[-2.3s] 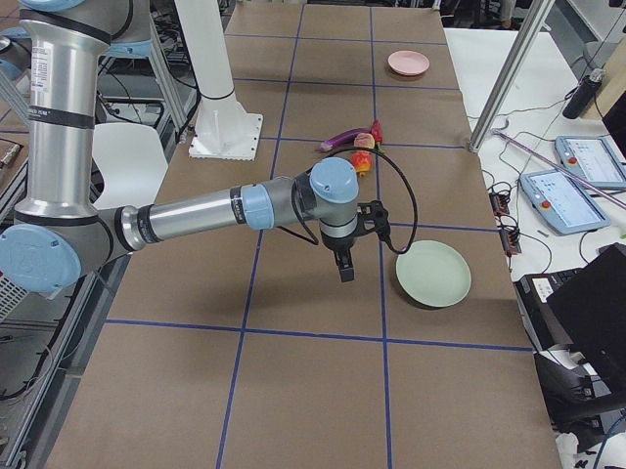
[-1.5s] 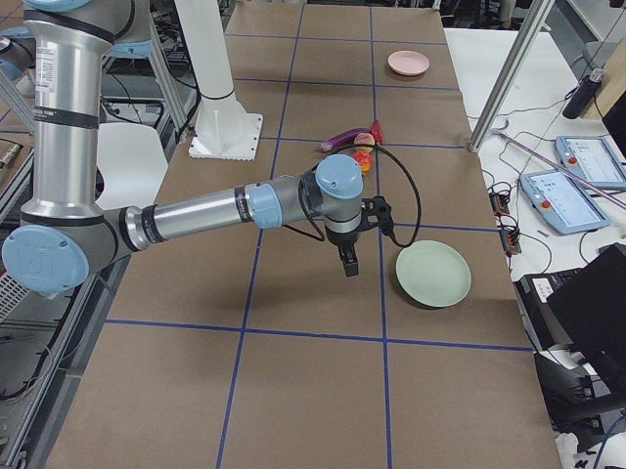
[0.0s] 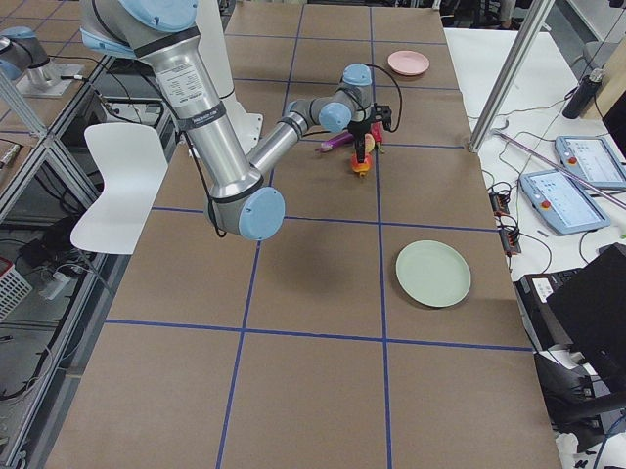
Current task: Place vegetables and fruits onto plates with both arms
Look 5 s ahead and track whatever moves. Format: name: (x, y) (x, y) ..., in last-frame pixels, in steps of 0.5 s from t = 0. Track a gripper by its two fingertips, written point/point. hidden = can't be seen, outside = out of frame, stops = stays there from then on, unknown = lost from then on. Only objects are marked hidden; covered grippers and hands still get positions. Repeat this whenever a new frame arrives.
red pomegranate: (361, 163) (361, 163) (361, 163) (362, 162) (366, 159) (387, 170) (413, 200) (422, 244) (423, 249) (424, 255) (424, 255)
robot's right gripper: (359, 144)/(361, 162) (366, 141)/(368, 157) (364, 147)/(366, 162) (362, 153)/(364, 167) (364, 154)/(366, 166) (389, 152)/(393, 166) (417, 192)/(425, 209) (420, 238)/(431, 256) (421, 229)/(432, 251) (411, 177)/(414, 198) (387, 142)/(387, 160)

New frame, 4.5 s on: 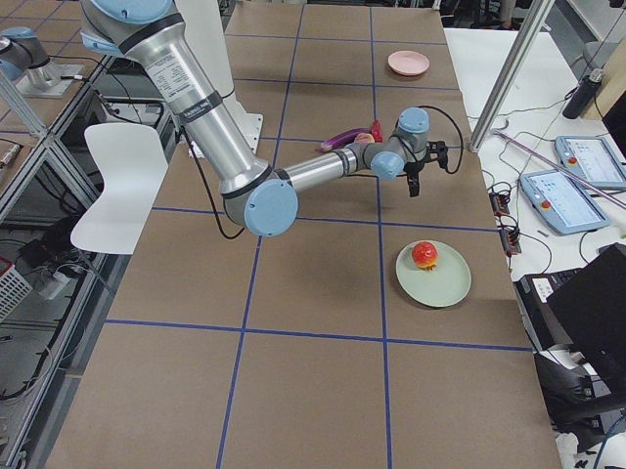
pink-yellow peach: (364, 144) (364, 144) (364, 144) (364, 143) (365, 142) (366, 142) (391, 154) (418, 193) (446, 247) (441, 261) (435, 273)
robot's right gripper: (410, 175)/(413, 196) (387, 141)/(386, 158) (372, 128)/(370, 144) (366, 133)/(365, 148) (364, 135)/(363, 149) (366, 133)/(365, 146) (388, 139)/(390, 152) (416, 177)/(423, 192) (441, 232)/(454, 253) (433, 268)/(444, 291) (431, 263)/(441, 285)

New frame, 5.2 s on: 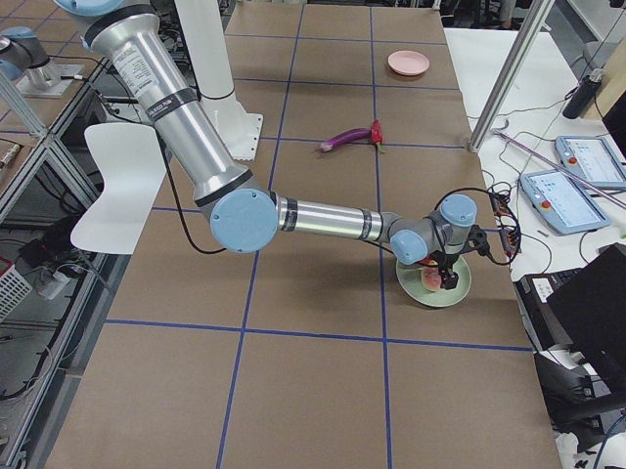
purple eggplant: (345, 139) (345, 139) (345, 139) (345, 139) (345, 139) (345, 139) (345, 139) (345, 139) (345, 139) (345, 139) (353, 127)
robot's left gripper: outside outside outside outside (362, 2)/(360, 10) (359, 41)/(358, 49) (348, 85)/(349, 95) (350, 116)/(354, 129) (352, 124)/(357, 138) (350, 127)/(355, 140) (352, 133)/(354, 139)
robot's right gripper: (432, 260)/(443, 285) (428, 257)/(439, 285) (369, 271)/(377, 304) (338, 284)/(342, 318) stops

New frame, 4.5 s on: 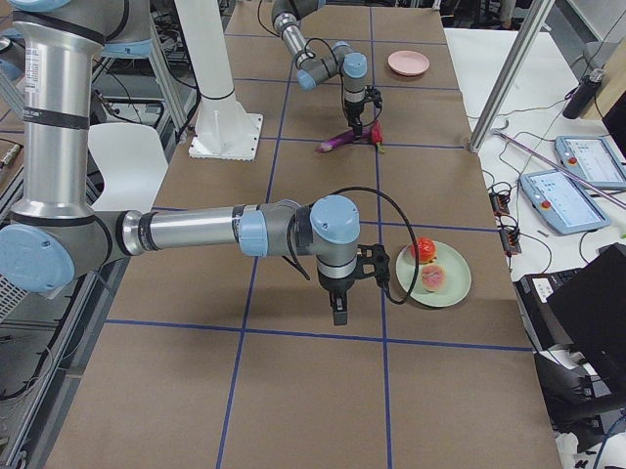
purple eggplant: (345, 139) (354, 126) (362, 114) (371, 102) (392, 79) (408, 61) (410, 55) stops
robot's left gripper: (350, 127)/(355, 140) (352, 133)/(354, 139) (359, 121)/(361, 127) (380, 98)/(381, 104) (405, 75)/(404, 81) (418, 60)/(416, 66) (420, 53)/(417, 60) (421, 50)/(418, 63) (407, 70)/(407, 83) (384, 98)/(391, 110) (368, 114)/(383, 123)

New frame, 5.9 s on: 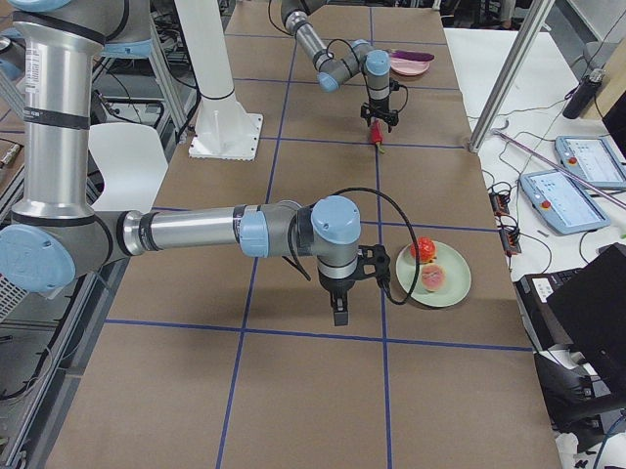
red chili pepper: (377, 134) (378, 132) (380, 129) (383, 122) (388, 102) (392, 82) (397, 68) (403, 58) (408, 48) (407, 53) (406, 58)
robot's left gripper: (369, 127)/(388, 132) (368, 129)/(386, 134) (373, 133)/(382, 135) (385, 122)/(390, 124) (390, 104)/(392, 109) (392, 80)/(390, 85) (400, 65)/(397, 69) (408, 58)/(406, 61) (409, 48)/(407, 52) (410, 42)/(407, 53) (399, 17)/(397, 25)

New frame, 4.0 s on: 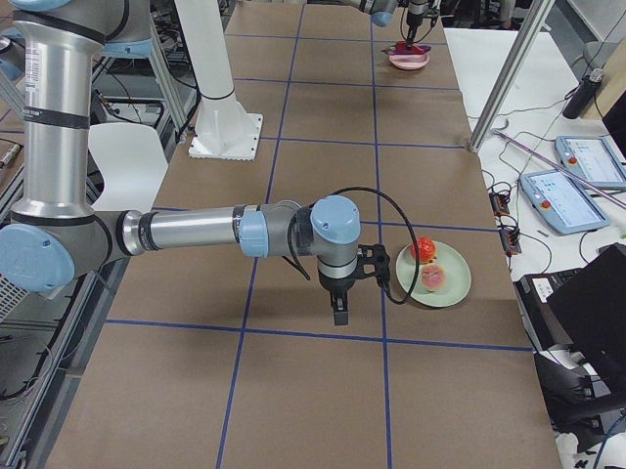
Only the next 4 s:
red chili pepper: (408, 48) (407, 53) (406, 58) stops
robot's left gripper: (408, 48)/(407, 52) (410, 42)/(407, 52) (398, 16)/(396, 24) outside/(364, 1) outside outside outside stops

